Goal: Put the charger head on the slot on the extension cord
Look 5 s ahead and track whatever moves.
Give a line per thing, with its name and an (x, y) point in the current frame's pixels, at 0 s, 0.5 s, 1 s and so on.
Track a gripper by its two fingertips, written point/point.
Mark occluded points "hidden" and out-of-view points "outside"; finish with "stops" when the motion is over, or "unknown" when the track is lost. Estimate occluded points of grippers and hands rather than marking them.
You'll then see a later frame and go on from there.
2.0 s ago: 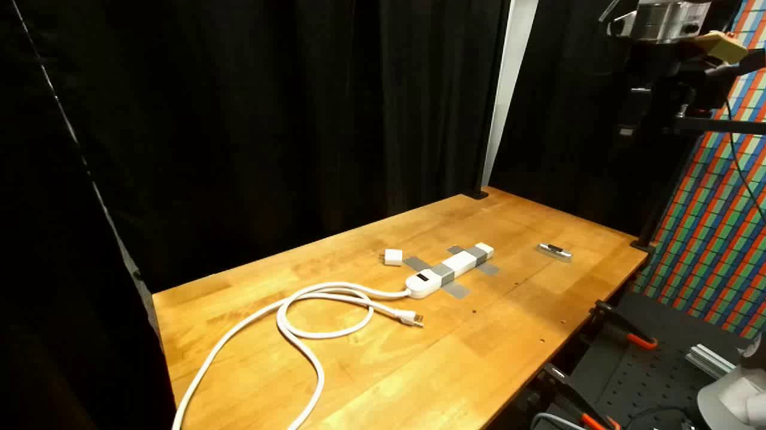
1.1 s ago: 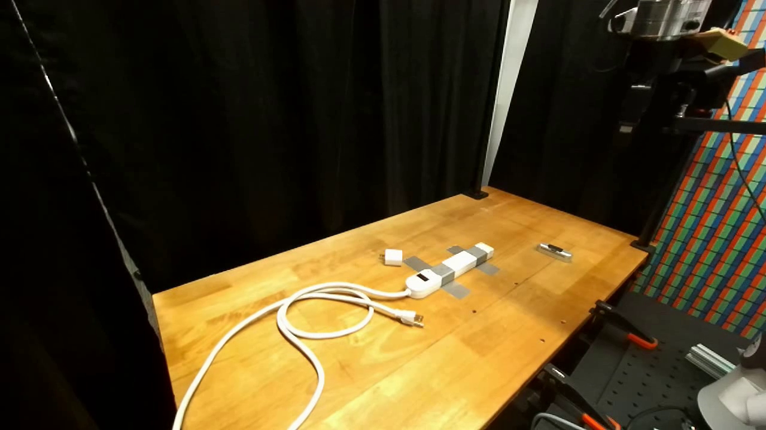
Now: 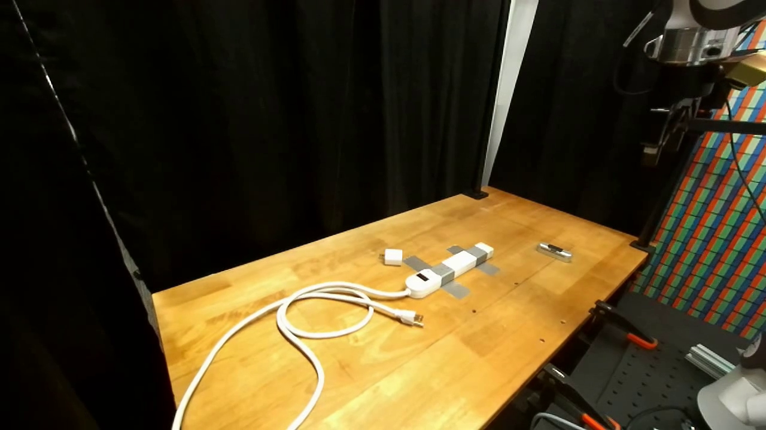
gripper: (668, 153)/(648, 166) (596, 159)/(579, 169) (490, 177)/(476, 185) (446, 190)/(437, 201) (444, 170)/(430, 185) (444, 172)/(430, 190) (444, 174)/(430, 192) (429, 216)/(424, 227) (420, 233)/(430, 246) (399, 237)/(400, 256) (397, 240)/(394, 260)

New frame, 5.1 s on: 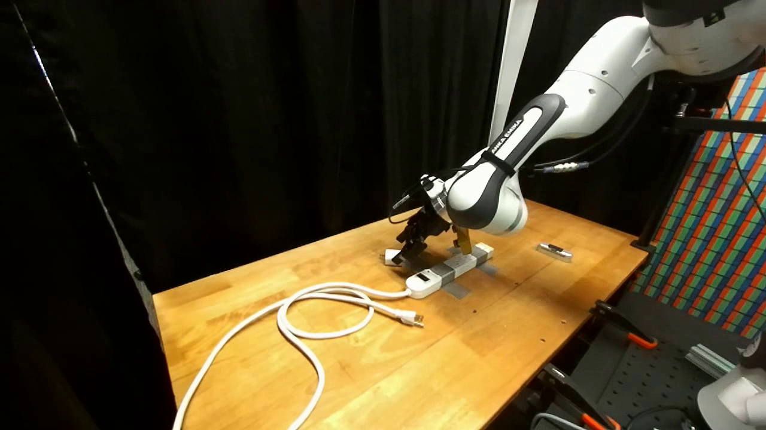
white charger head: (393, 257) (390, 253) (385, 255) (382, 256) (379, 257) (378, 258) (378, 258) (378, 258) (388, 254) (414, 245) (434, 241)
gripper: (397, 242)/(393, 262) (399, 250)/(396, 262) (391, 251)/(389, 268) (388, 256)/(394, 276) (380, 254)/(389, 272) (372, 243)/(382, 263) (371, 237)/(380, 259) (372, 255)/(381, 274) (375, 252)/(381, 270) (410, 237)/(408, 254) (436, 238)/(426, 252)

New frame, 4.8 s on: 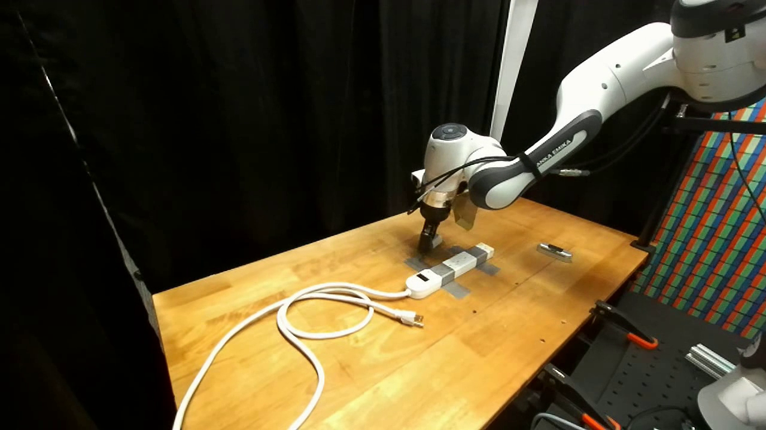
gripper: (429, 236)/(423, 251) (439, 240)/(425, 251) (435, 240)/(413, 253) (429, 218)/(414, 232) (424, 231)/(421, 249) (410, 239)/(419, 258) (415, 236)/(435, 250) (416, 237)/(437, 250) (422, 230)/(445, 243) (422, 236)/(446, 249) (421, 244)/(440, 253)

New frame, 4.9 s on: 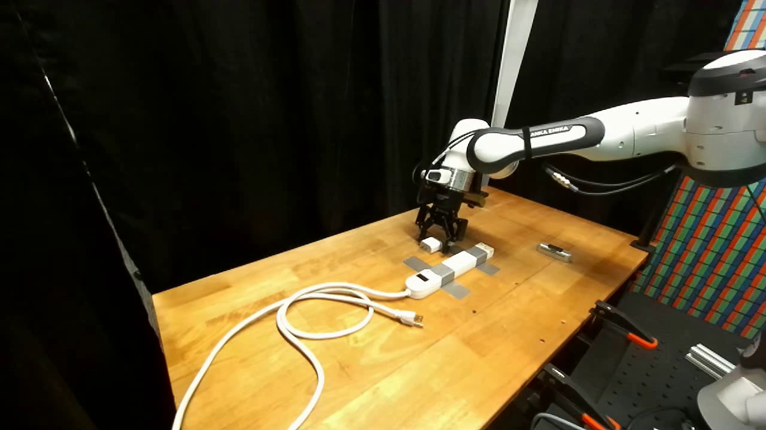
white charger head: (431, 245) (431, 245) (431, 245) (432, 245) (433, 245) (438, 239) (448, 225) (457, 212) (469, 204) (478, 212) (477, 227)
gripper: (421, 243)/(444, 253) (422, 244)/(434, 250) (419, 245)/(445, 255) (424, 247)/(447, 252) (424, 248)/(438, 251) (423, 242)/(436, 247) (431, 223)/(444, 228) (446, 209)/(460, 216) (459, 203)/(471, 214) (479, 212)/(492, 221) (469, 229)/(483, 236)

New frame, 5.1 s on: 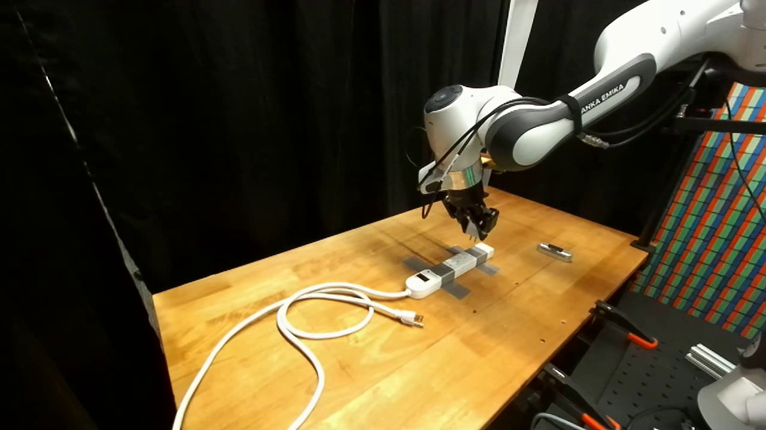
white charger head: (474, 229) (469, 239) (464, 246) stops
gripper: (467, 230)/(482, 237) (462, 240)/(477, 247) (459, 246)/(473, 253) stops

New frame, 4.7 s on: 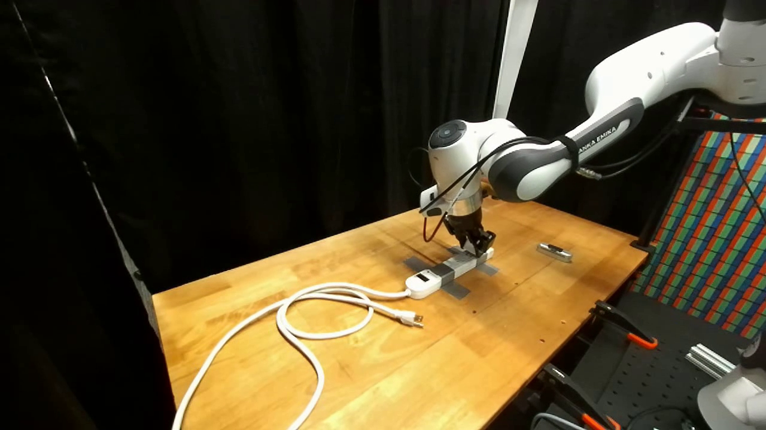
gripper: (464, 246)/(478, 254) (464, 246)/(478, 254) (463, 246)/(478, 254) (462, 249)/(476, 257) (461, 250)/(476, 258) (450, 255)/(476, 273) (450, 213)/(470, 232) (451, 217)/(460, 227) (458, 236)/(459, 237) (458, 235)/(460, 236) (460, 220)/(461, 221)

